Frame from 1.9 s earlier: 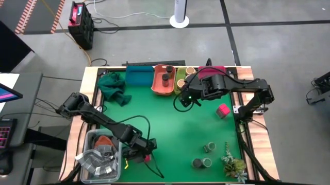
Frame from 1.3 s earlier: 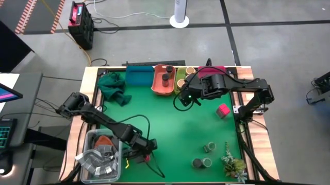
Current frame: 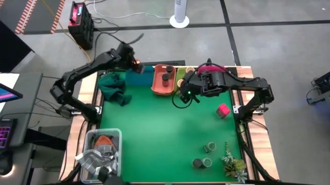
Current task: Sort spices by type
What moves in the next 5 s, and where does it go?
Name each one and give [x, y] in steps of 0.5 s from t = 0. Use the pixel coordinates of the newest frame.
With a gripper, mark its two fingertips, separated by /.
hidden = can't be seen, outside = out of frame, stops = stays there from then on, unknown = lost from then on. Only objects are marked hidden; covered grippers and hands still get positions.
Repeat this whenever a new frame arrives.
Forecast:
spice jar with pink lid: [136, 65] [134, 71] [132, 76] [132, 77] [132, 78] [131, 78] hidden hidden hidden [133, 78] hidden
spice jar with pink lid: [223, 111] [223, 111] [223, 111] [223, 111] [223, 111] [223, 111] [223, 111] [222, 112] [222, 112] [209, 106] [181, 99]
robot's left gripper: [134, 64]/[140, 67] [132, 67]/[138, 69] [129, 68]/[135, 70] [127, 69]/[135, 71] [126, 65]/[135, 68] [135, 68]/[143, 72] [140, 76]/[147, 82] [140, 76]/[147, 82] [140, 76]/[147, 82] [137, 77]/[145, 83] [137, 76]/[145, 82]
robot's right gripper: [183, 88]/[192, 79] [182, 86]/[191, 76] [181, 85]/[190, 75] [180, 85]/[188, 74] [187, 87]/[195, 77] [207, 101]/[214, 93] [218, 108]/[228, 102] [220, 113]/[230, 107] [219, 115]/[226, 109] [210, 110]/[216, 106] [181, 101]/[185, 96]

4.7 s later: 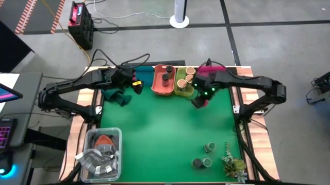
spice jar with pink lid: [203, 102] [167, 97] [164, 95] [164, 97] [165, 97] [166, 98] [165, 97] [155, 84] [146, 71] [145, 67] [145, 66]
robot's left gripper: [137, 76]/[144, 82] [143, 81]/[148, 88] [157, 86]/[159, 96] [163, 88]/[165, 98] [164, 92]/[165, 98] [164, 92]/[165, 98] [162, 93]/[163, 99] [160, 89]/[161, 95] [144, 69]/[149, 72] [135, 67]/[141, 67] [143, 69]/[149, 69]
robot's right gripper: [198, 105]/[203, 100] [170, 98]/[173, 92] [168, 95]/[169, 88] [167, 99]/[168, 91] [166, 101]/[167, 92] [167, 100]/[168, 90] [168, 99]/[169, 87] [178, 87]/[181, 75] [184, 87]/[187, 76] [184, 90]/[187, 78] [189, 88]/[192, 76]

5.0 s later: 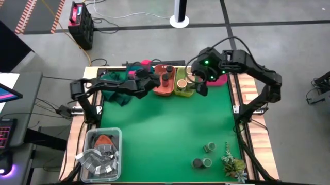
robot's left gripper: [143, 69]/[149, 69] [140, 72]/[146, 72] [138, 72]/[144, 71] [140, 69]/[146, 68] [144, 73]/[149, 73] [144, 73]/[149, 72] [142, 73]/[151, 72] [142, 74]/[152, 74] [140, 69]/[150, 69] [149, 65]/[159, 67] [166, 97]/[166, 105]

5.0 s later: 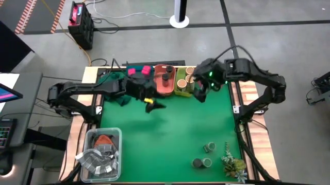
spice jar with black lid: [196, 163] [196, 163] hidden hidden hidden hidden hidden hidden hidden [167, 82] hidden
robot's left gripper: [166, 97]/[166, 105] [158, 114]/[157, 123] [152, 107]/[151, 117] [152, 105]/[151, 115] [150, 105]/[150, 115] [150, 104]/[150, 114] [148, 99]/[149, 109] [137, 83]/[142, 92] [136, 83]/[142, 90] [138, 79]/[144, 85] [138, 79]/[144, 85]
robot's right gripper: [188, 93]/[193, 81] [193, 125]/[198, 113] [191, 161]/[192, 146] [194, 168]/[194, 153] [196, 171]/[195, 156] [196, 168]/[195, 155] [193, 156]/[192, 148] [183, 129]/[181, 121] [168, 96]/[168, 88] [165, 83]/[166, 76] [164, 87]/[166, 80]

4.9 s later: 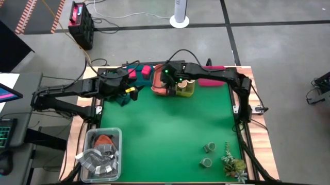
clear jar of green herbs: [209, 147] [209, 147] [209, 147] [209, 147] [209, 147] [209, 147] hidden hidden [217, 157] [217, 157] hidden
robot's left gripper: [138, 79]/[145, 85] [138, 79]/[144, 85] [138, 79]/[144, 85] [138, 79]/[144, 85] [136, 82]/[142, 89] [138, 80]/[144, 88] [139, 82]/[144, 91] stops
robot's right gripper: [165, 87]/[166, 80] [164, 88]/[166, 81] [164, 87]/[166, 80] [167, 84]/[169, 76] [182, 103]/[183, 95] [201, 129]/[201, 119] [213, 150]/[211, 135] [212, 155]/[208, 142] [210, 150]/[207, 136] [207, 152]/[211, 140] [207, 166]/[208, 152]

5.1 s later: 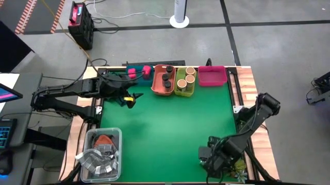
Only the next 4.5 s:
clear jar of green herbs: [206, 163] hidden hidden hidden hidden hidden hidden [208, 78] [210, 74] [213, 75]
robot's right gripper: [207, 167]/[208, 153] [208, 171]/[207, 156] [206, 170]/[204, 159] [204, 164]/[203, 156] [203, 155]/[201, 147] [202, 136]/[201, 128] [203, 108]/[205, 100] [209, 78]/[213, 73] [214, 76]/[218, 71] [215, 76]/[221, 71]

